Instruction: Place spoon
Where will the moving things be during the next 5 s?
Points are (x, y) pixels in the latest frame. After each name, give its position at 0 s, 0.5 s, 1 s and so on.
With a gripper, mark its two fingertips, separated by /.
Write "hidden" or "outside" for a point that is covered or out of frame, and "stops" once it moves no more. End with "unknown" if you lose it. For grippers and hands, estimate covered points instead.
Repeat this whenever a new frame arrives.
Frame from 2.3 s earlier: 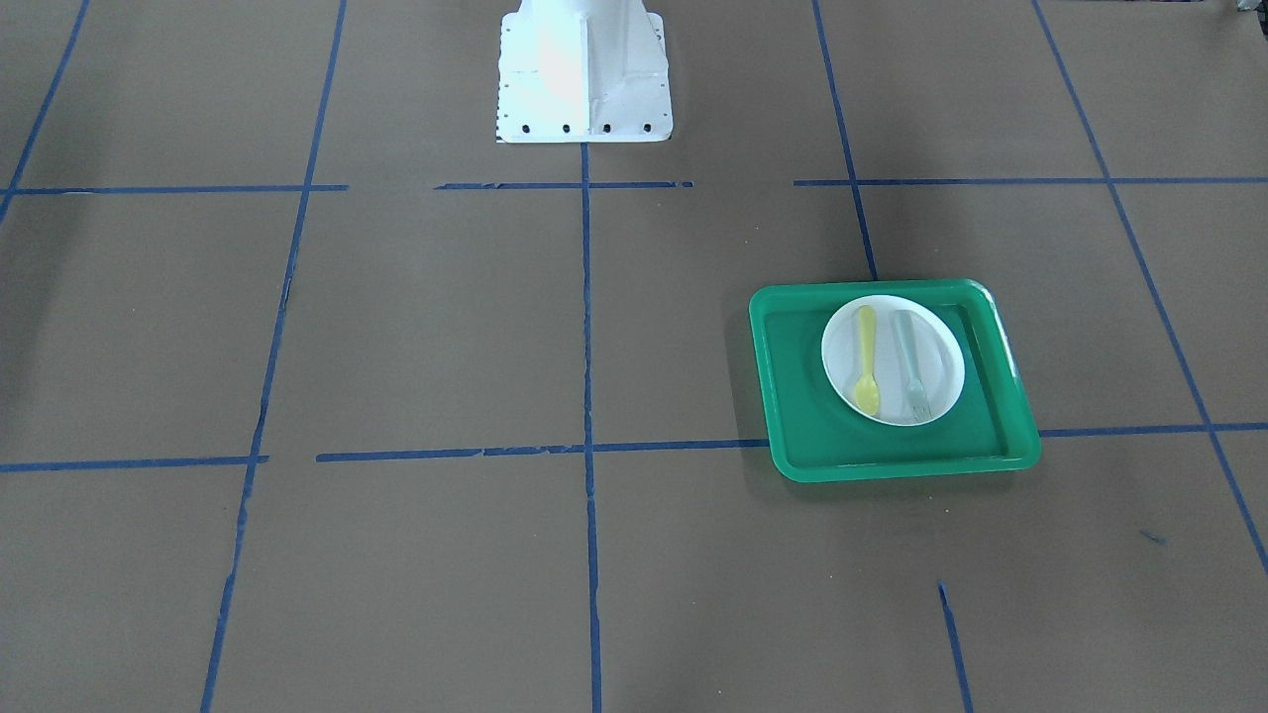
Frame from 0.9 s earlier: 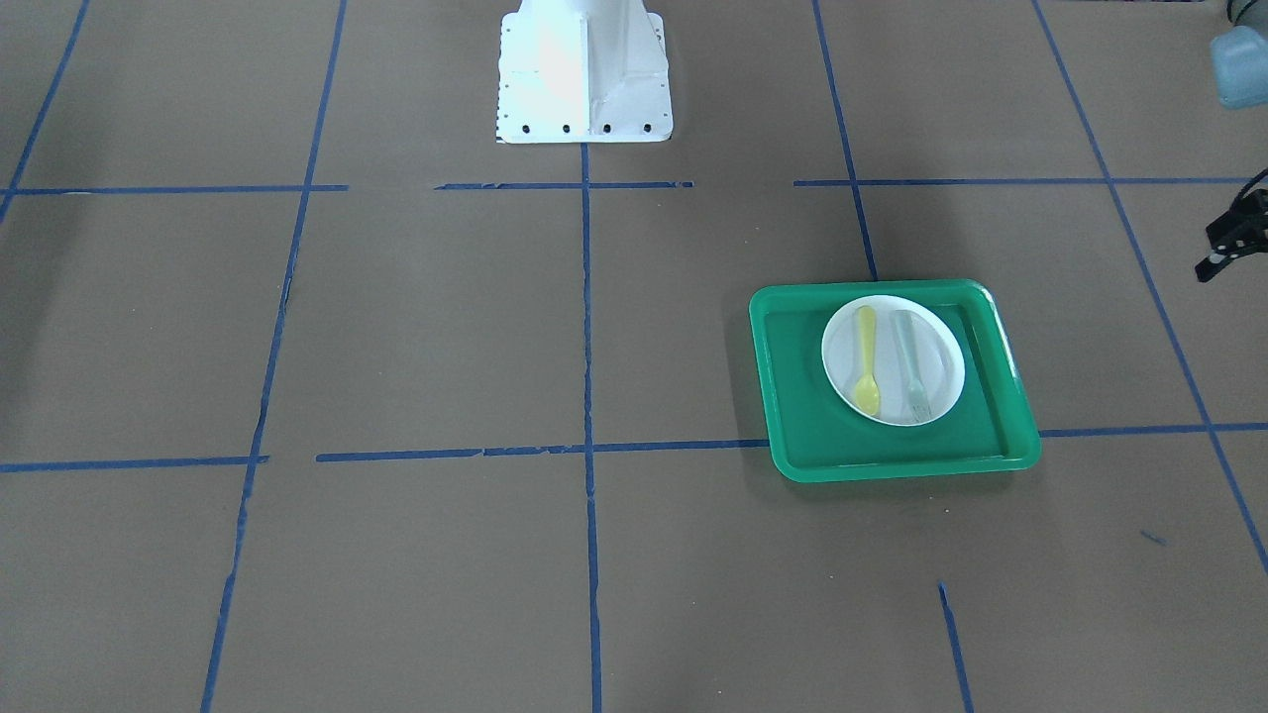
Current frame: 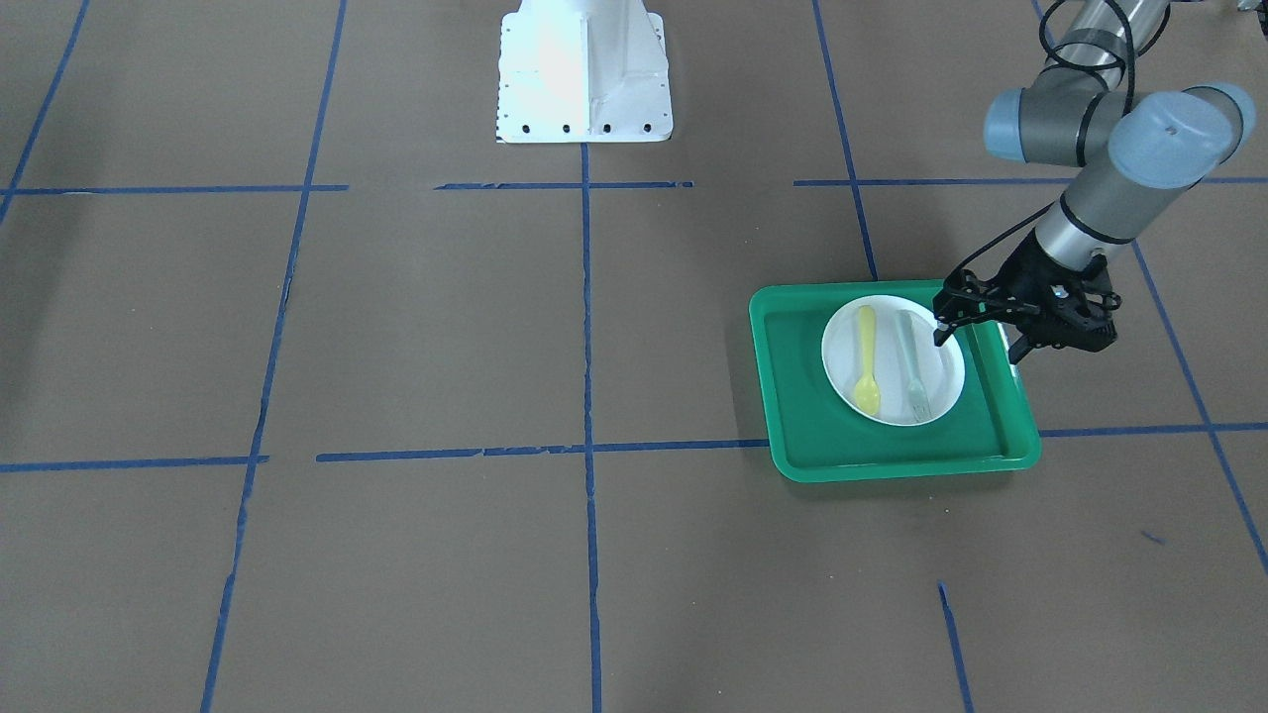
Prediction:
yellow plastic spoon: (868, 364) (868, 364) (868, 364) (868, 364) (868, 364) (867, 364) (866, 363) (864, 360) (859, 354) (839, 355) (800, 365)
robot's left gripper: (1005, 365)/(936, 347) (950, 377)/(890, 362) (900, 382)/(863, 372) (892, 381)/(859, 372) (888, 379)/(860, 371) (886, 377)/(859, 371) (874, 371)/(852, 366) (869, 369)/(858, 366) (874, 358)/(862, 356) (823, 365)/(812, 365) (786, 373)/(775, 374)

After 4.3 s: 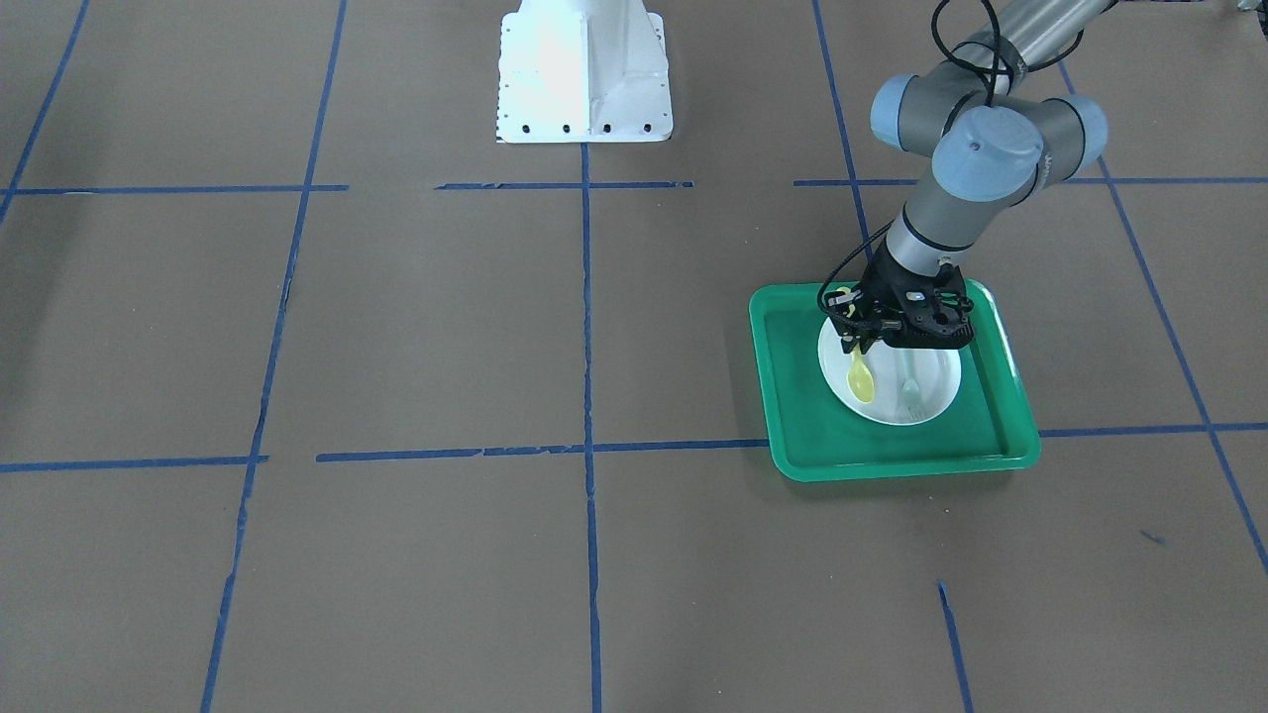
yellow plastic spoon: (856, 351) (817, 361) (791, 372) (799, 383) stops
robot's left gripper: (856, 354)/(845, 354) (791, 371)/(780, 373) (795, 379)/(784, 380) (812, 384)/(787, 386) (838, 380)/(777, 383) (928, 374)/(854, 375) (1179, 349)/(1092, 339) outside outside stops

